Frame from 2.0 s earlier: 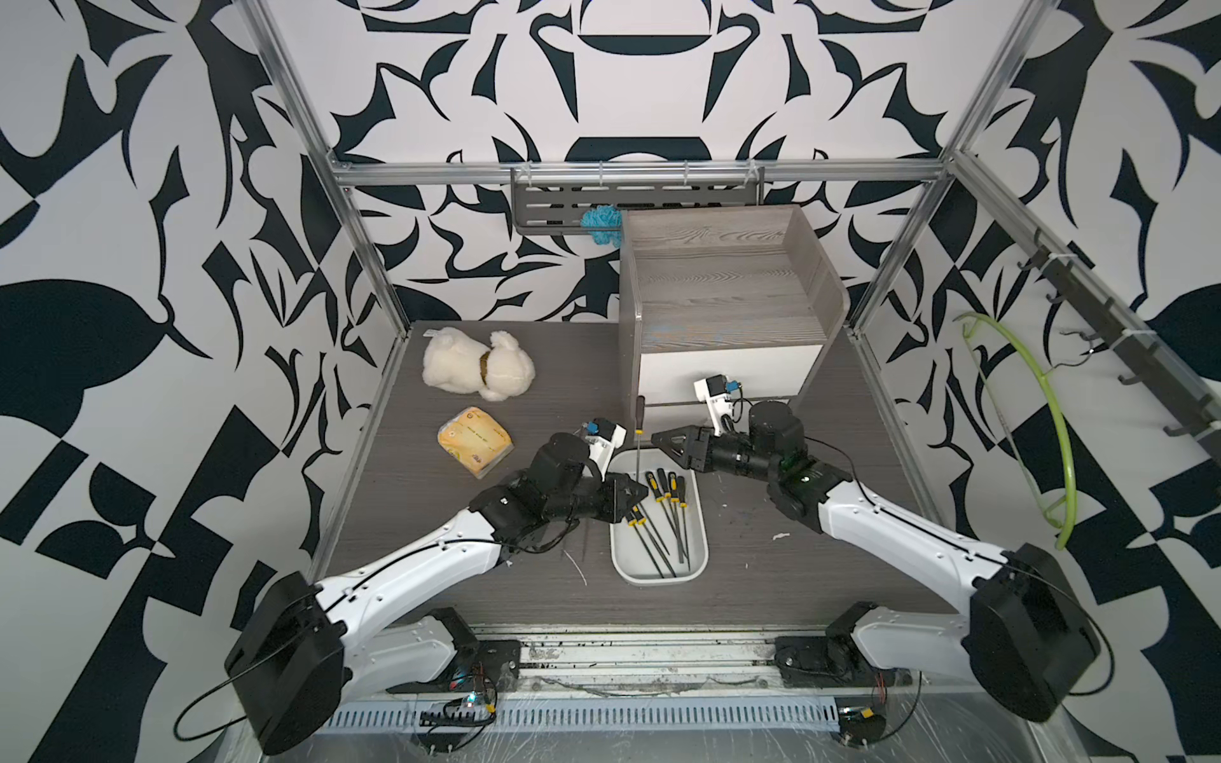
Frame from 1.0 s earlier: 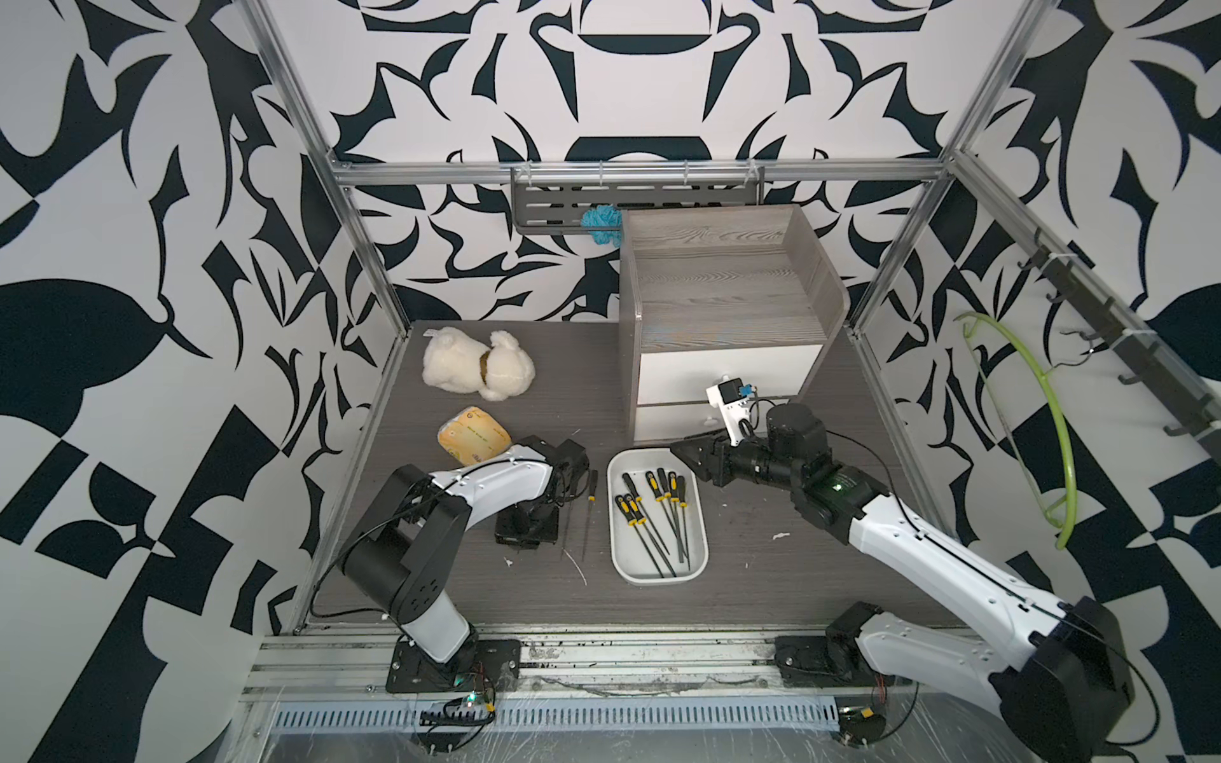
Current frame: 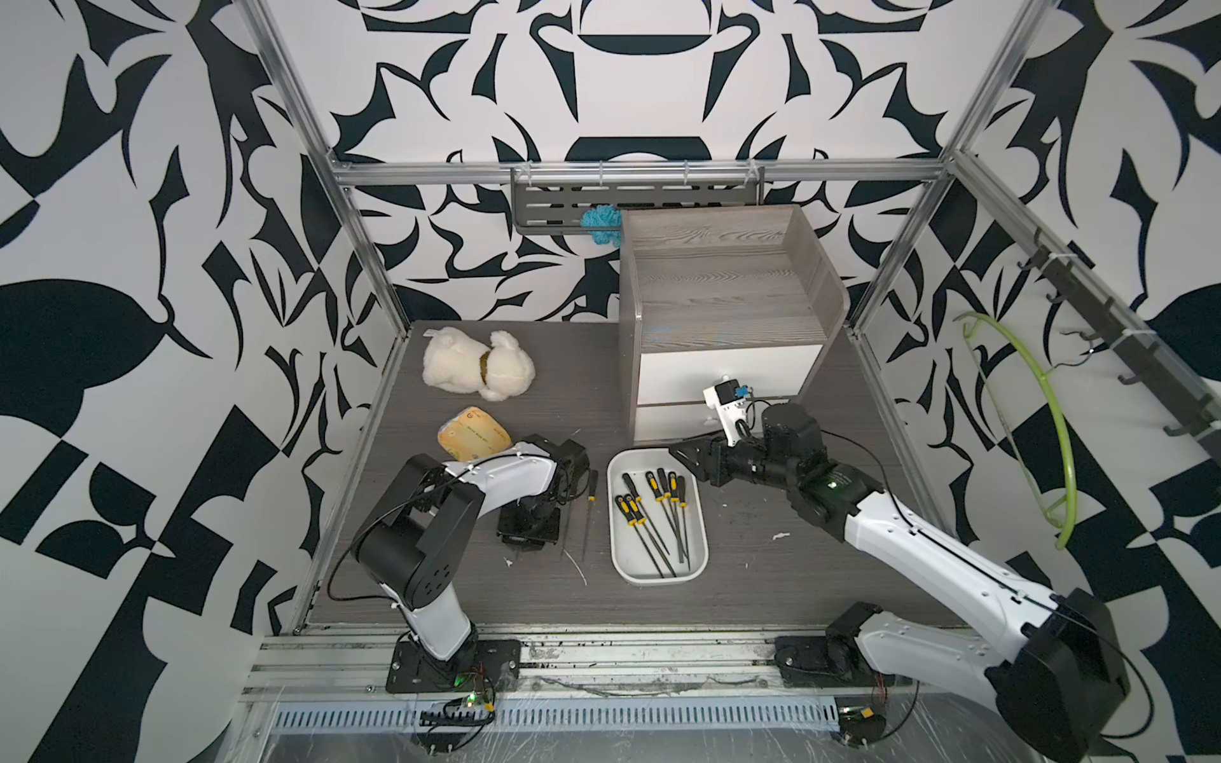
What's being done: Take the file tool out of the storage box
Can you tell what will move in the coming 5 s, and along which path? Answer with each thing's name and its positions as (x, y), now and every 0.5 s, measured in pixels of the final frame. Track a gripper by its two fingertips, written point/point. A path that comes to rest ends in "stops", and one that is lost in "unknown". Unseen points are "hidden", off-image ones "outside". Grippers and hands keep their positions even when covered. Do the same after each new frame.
file with black and yellow handle: (645, 513) (645, 513) (645, 513) (645, 513) (648, 510) (658, 496) (660, 469) (660, 464) (664, 462) (665, 460) (637, 448)
left gripper: (517, 544)/(534, 544) (567, 502)/(573, 515) (605, 472)/(603, 496) (604, 476)/(602, 500) (611, 475)/(607, 500) (631, 478)/(624, 503) (664, 500)/(658, 520) (673, 502)/(667, 519) (674, 505)/(670, 513) (674, 508)/(671, 515) (645, 490)/(645, 498)
right gripper: (668, 446)/(681, 465) (646, 468)/(660, 485) (627, 484)/(644, 498) (623, 485)/(641, 493) (628, 491)/(638, 489) (642, 469)/(649, 468) (649, 442)/(654, 447) (653, 436)/(657, 441) (662, 433)/(666, 441) (665, 430)/(670, 443) (662, 439)/(674, 456)

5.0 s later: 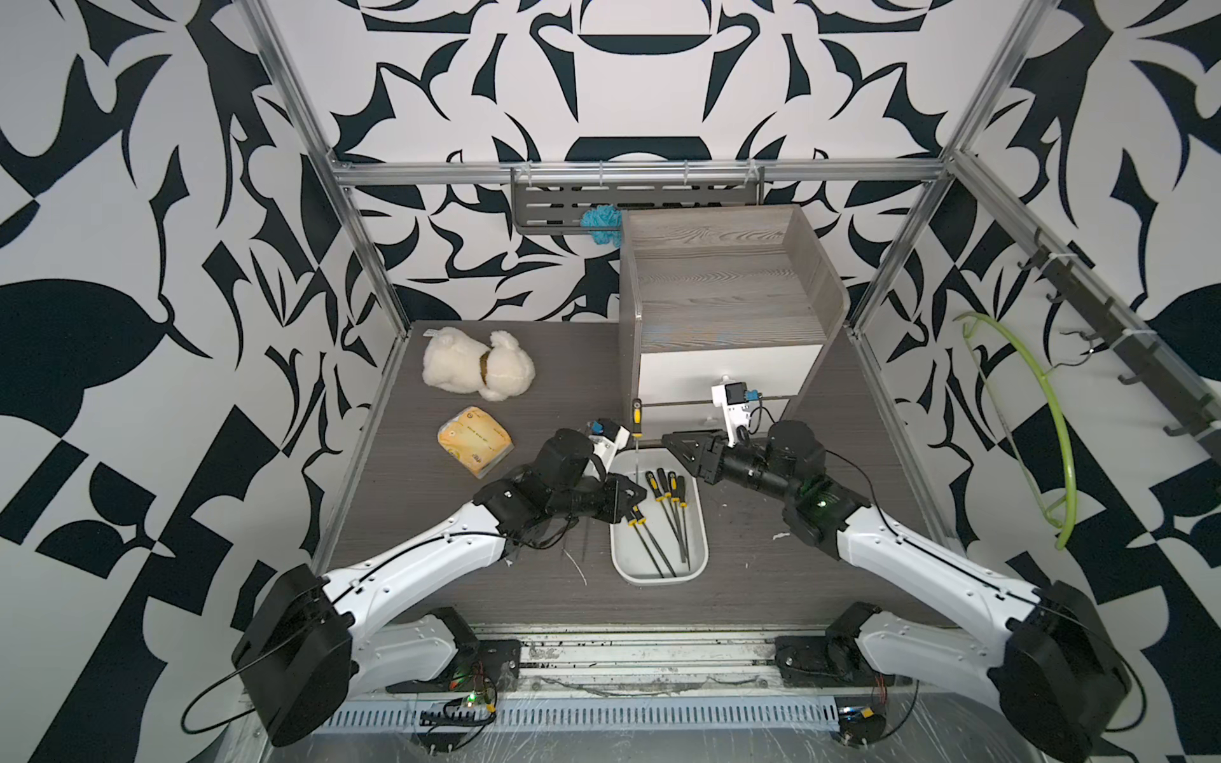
file with black and yellow handle: (637, 448) (546, 491) (512, 507) (508, 510) (504, 511) (504, 511) (504, 511) hidden hidden hidden hidden
left gripper: (645, 490)/(645, 498) (542, 522)/(548, 524) (506, 534)/(514, 534) (503, 538)/(512, 538) (498, 536)/(515, 536) (568, 494)/(595, 494) (633, 507)/(658, 509) (645, 502)/(667, 501) stops
right gripper: (662, 439)/(674, 456) (672, 443)/(685, 462) (675, 444)/(689, 464) (675, 444)/(689, 464) (675, 444)/(689, 464) (683, 456)/(696, 475) (706, 458)/(719, 481) stops

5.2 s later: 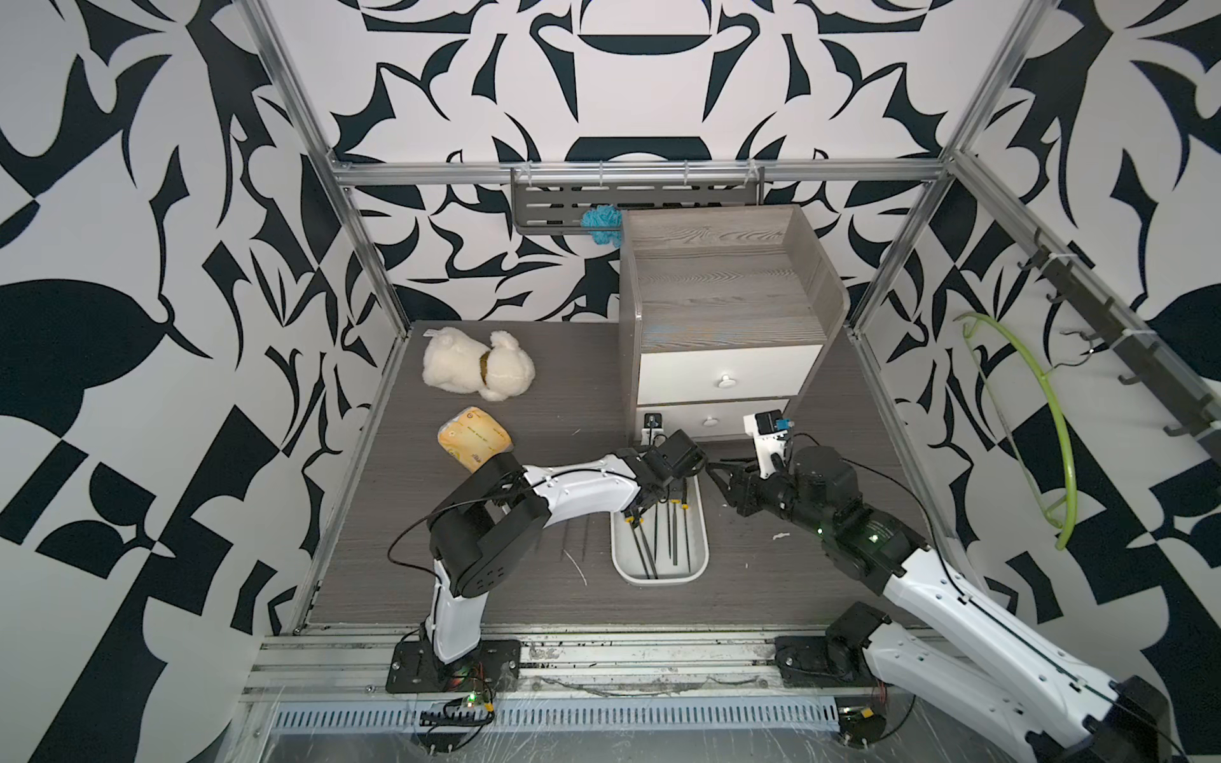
file with black and yellow handle: (656, 515) (652, 498) (648, 485) (645, 477) (647, 473) (694, 479) (728, 502) (729, 529) (719, 530) stops
left gripper: (653, 500)/(660, 500) (650, 483)/(657, 484) (648, 471)/(656, 473) (643, 469)/(651, 471) (645, 464)/(651, 471) (662, 448)/(661, 476) (671, 451)/(668, 481) (673, 465)/(670, 495) (677, 473)/(672, 502) (668, 482)/(671, 504) (659, 496)/(678, 501)
right gripper: (706, 464)/(719, 485) (699, 469)/(713, 491) (679, 482)/(695, 501) (643, 501)/(657, 517) (643, 498)/(650, 506) (688, 506)/(695, 511) (726, 531)/(733, 533) (730, 557)/(738, 557) (721, 551)/(731, 551) (721, 536)/(736, 543) (729, 510)/(739, 531)

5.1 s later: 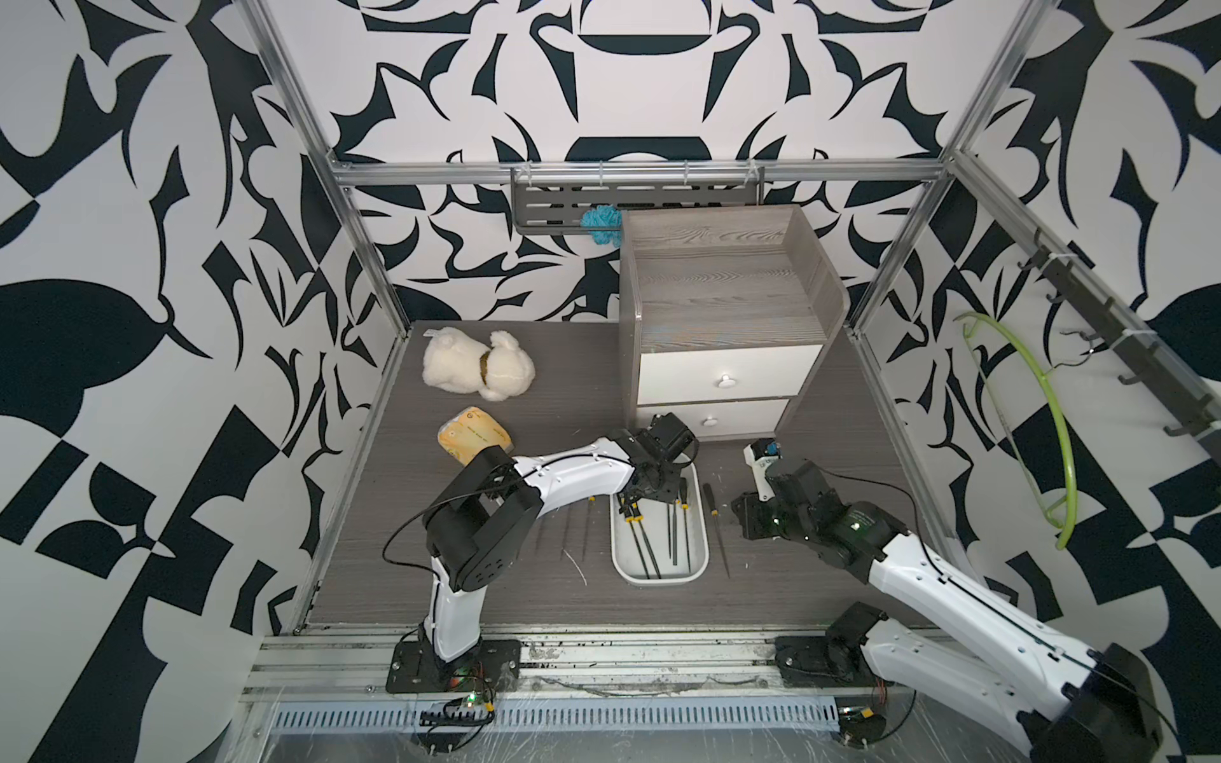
file with black and yellow handle: (670, 513) (664, 513) (658, 513) (653, 503) (647, 490) (637, 485) (637, 485) (640, 485) (705, 504) (745, 521) (740, 525)
left gripper: (656, 500)/(679, 500) (655, 500)/(673, 500) (654, 500)/(666, 500) (651, 491)/(660, 492) (645, 481)/(652, 483) (633, 484)/(641, 485) (633, 481)/(641, 483) (637, 475)/(642, 484) (660, 464)/(656, 497) (672, 468)/(666, 502) (676, 473)/(671, 506)
right gripper: (731, 504)/(740, 528) (730, 504)/(740, 529) (729, 504)/(740, 530) (728, 503)/(739, 530) (709, 505)/(722, 528) (673, 510)/(688, 529) (651, 513)/(665, 531) (633, 515)/(645, 529) (701, 539)/(708, 541) (745, 555)/(753, 555) (740, 550)/(749, 550)

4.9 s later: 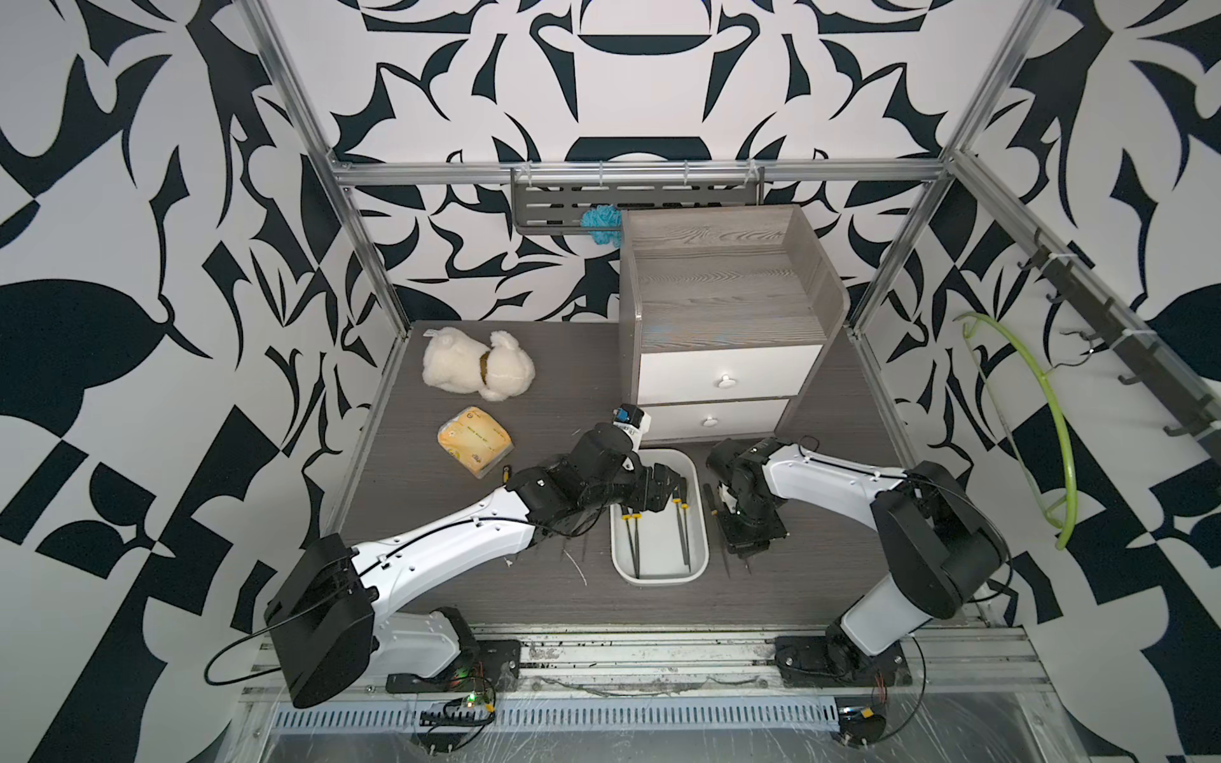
file with black and yellow handle: (637, 532) (637, 532) (637, 532) (637, 532) (637, 532) (641, 530) (646, 527) (647, 516) (641, 482) stops
left gripper: (675, 473)/(670, 505) (681, 475)/(675, 507) (683, 477)/(675, 509) (659, 497)/(670, 516) (639, 513)/(665, 521) (640, 514)/(660, 519) (645, 513)/(656, 515) (645, 505)/(654, 507) (639, 480)/(647, 482) (639, 479)/(647, 481) (644, 470)/(647, 486)
right gripper: (740, 551)/(748, 551) (738, 546)/(754, 546) (740, 542)/(759, 542) (738, 516)/(753, 531) (736, 496)/(747, 523) (735, 496)/(746, 523) (734, 496)/(745, 523) (728, 496)/(741, 522) (697, 505)/(713, 526) (638, 529)/(655, 546) (644, 512)/(652, 520)

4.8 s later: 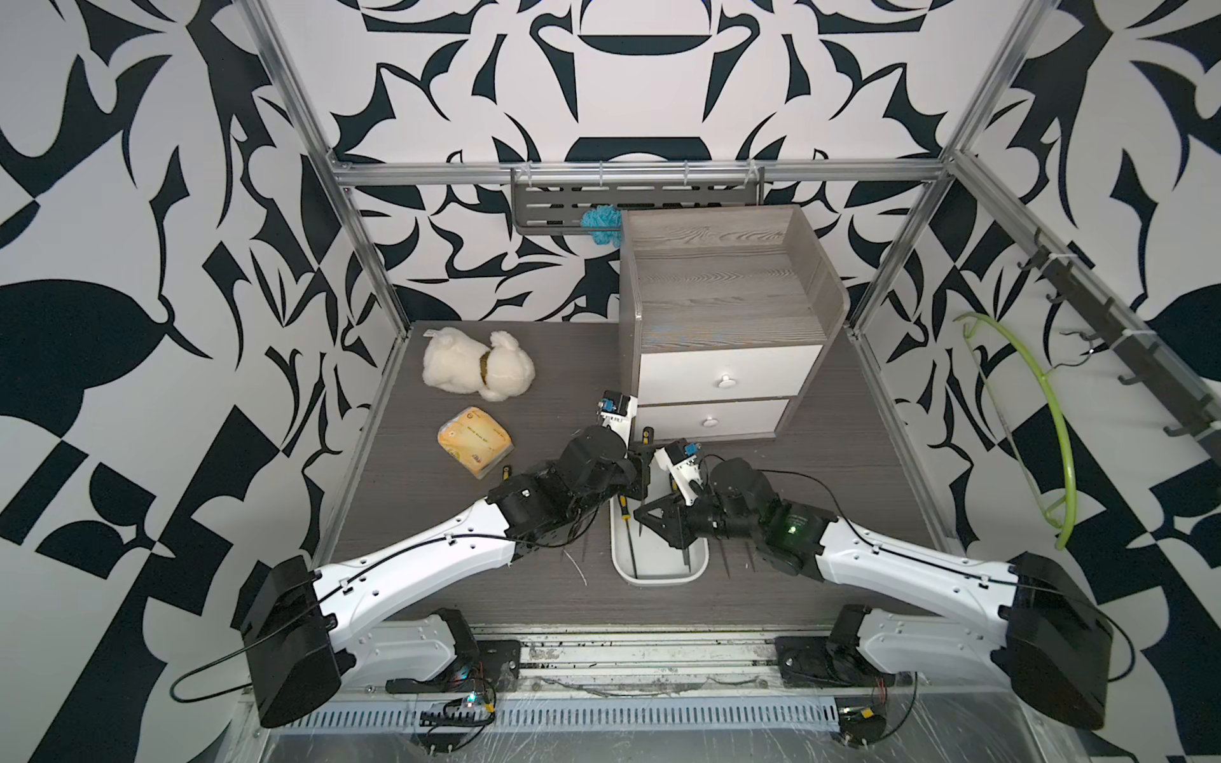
file with black and yellow handle: (643, 481) (662, 483) (767, 515) (767, 525) stops
left gripper: (639, 479)/(647, 481) (651, 458)/(647, 494) (664, 465)/(654, 507) (670, 469)/(658, 511) (676, 473)/(665, 513) (682, 478)/(671, 516) (670, 498)/(679, 516) stops
right gripper: (635, 513)/(645, 523) (656, 511)/(662, 517) (763, 549)/(771, 547) (767, 551)/(775, 549) (768, 551)/(777, 549) (768, 551)/(780, 549) (760, 538)/(781, 538) (749, 515)/(764, 532) (742, 508)/(751, 533) stops

